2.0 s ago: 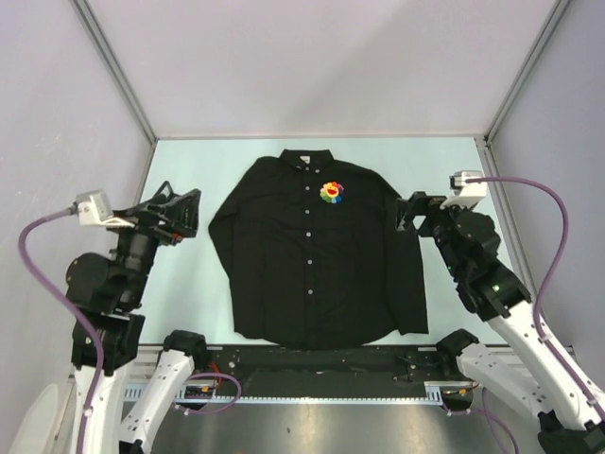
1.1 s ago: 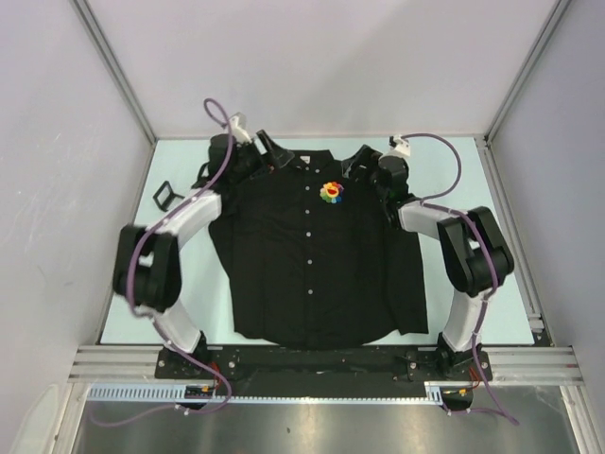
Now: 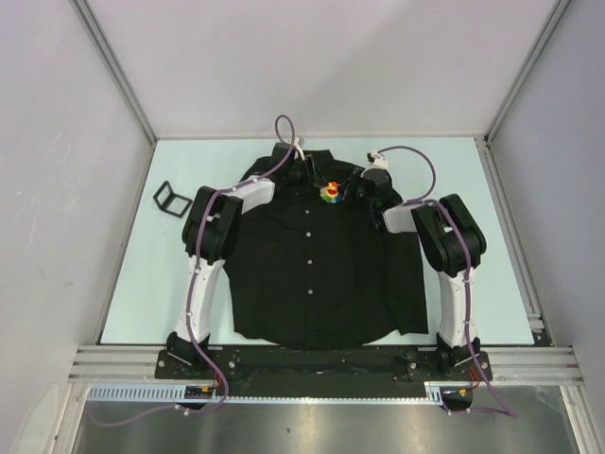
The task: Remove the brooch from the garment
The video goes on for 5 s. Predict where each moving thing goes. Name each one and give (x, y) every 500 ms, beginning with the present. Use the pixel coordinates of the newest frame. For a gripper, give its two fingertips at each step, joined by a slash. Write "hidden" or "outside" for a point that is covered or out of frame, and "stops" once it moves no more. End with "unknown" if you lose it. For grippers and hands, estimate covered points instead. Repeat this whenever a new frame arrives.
robot's left gripper: (317, 186)/(328, 183) (322, 186)/(327, 184) (326, 188)/(326, 188) (327, 186)/(327, 186) (327, 182)/(327, 182) (324, 180)/(324, 180) (328, 181)/(329, 180) (323, 181)/(331, 178) (324, 178)/(329, 176) (326, 176)/(336, 172) (332, 177)/(338, 174)
robot's right gripper: (338, 187)/(341, 188) (337, 185)/(341, 186) (332, 191)/(344, 191) (325, 192)/(336, 190) (320, 192)/(338, 188) (319, 190)/(336, 186) (329, 188)/(329, 188) (333, 185)/(333, 185) (338, 185)/(338, 185) (341, 186)/(341, 186) (343, 187)/(343, 187)

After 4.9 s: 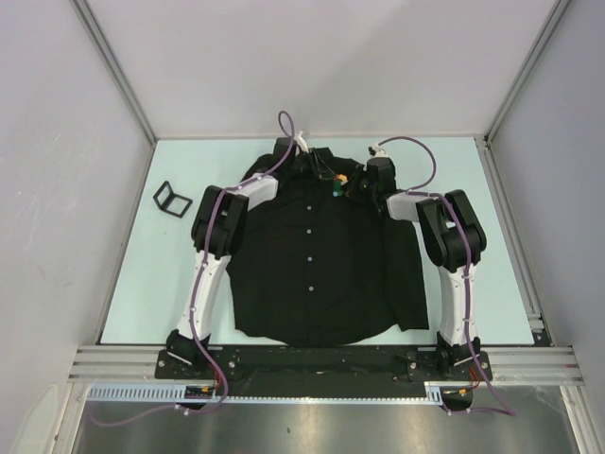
robot's left gripper: (332, 177)/(336, 175) (334, 180)/(339, 178) (333, 183)/(338, 181) (337, 180)/(339, 179) (340, 181)/(340, 181) (342, 183)/(342, 183) (342, 184)/(342, 184) (341, 184)/(341, 184) (335, 175)/(340, 174) (329, 179)/(338, 178) (329, 183)/(337, 182)

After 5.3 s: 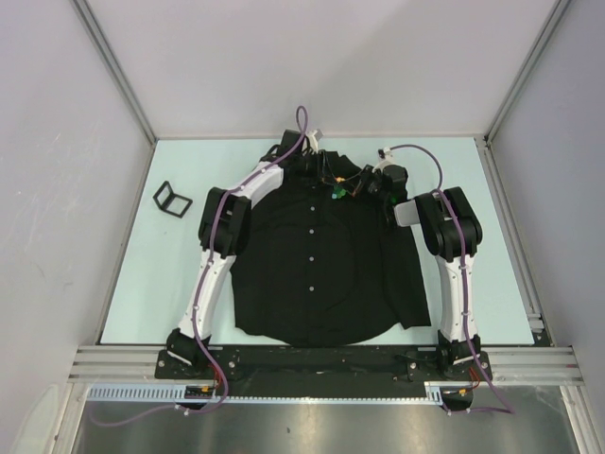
rainbow flower brooch: (339, 187) (338, 189) (337, 191) (338, 190) (337, 189) hidden hidden hidden hidden (358, 166) (351, 177)
robot's left gripper: (330, 183)/(338, 182) (331, 181)/(336, 180) (328, 181)/(332, 180) (322, 178)/(330, 177) (318, 185)/(323, 183) (314, 183)/(316, 182) (313, 183)/(315, 182) (311, 182)/(314, 180) (307, 181)/(319, 177) (310, 168)/(322, 168) (321, 175)/(329, 175)
robot's right gripper: (340, 183)/(340, 183) (339, 180)/(339, 180) (336, 187)/(336, 187) (341, 183)/(341, 183) (337, 181)/(337, 181) (336, 181)/(336, 181) (337, 182)/(337, 182) (346, 183)/(346, 183) (375, 178)/(375, 178) (363, 156)/(363, 156) (350, 173)/(350, 173)

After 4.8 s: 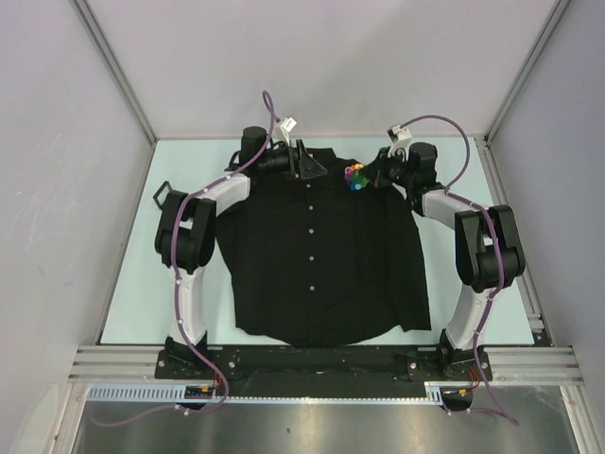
rainbow flower brooch: (356, 176) (345, 179) stops
robot's left gripper: (317, 168)/(326, 170) (325, 180)/(332, 179) (336, 174)/(339, 174) (338, 176)/(341, 176) (341, 179)/(343, 179) stops
robot's right gripper: (359, 169)/(359, 169) (349, 172)/(349, 172) (349, 172)/(349, 172) (348, 172)/(348, 172) stops

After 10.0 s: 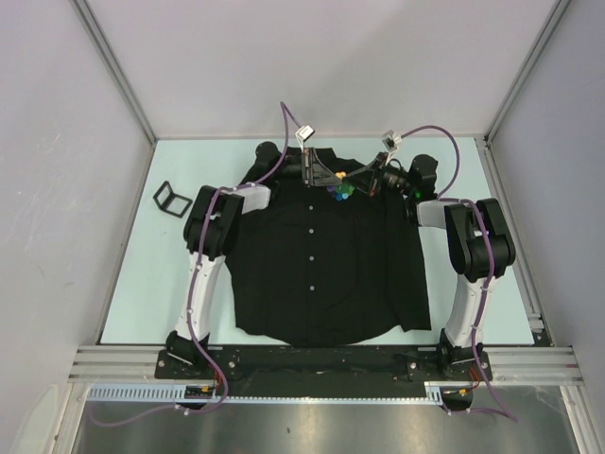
robot's left gripper: (343, 180)/(343, 180) (343, 182)/(343, 182) (343, 184)/(343, 183) (344, 184)/(343, 184) (322, 182)/(320, 179) (330, 182)/(333, 183) stops

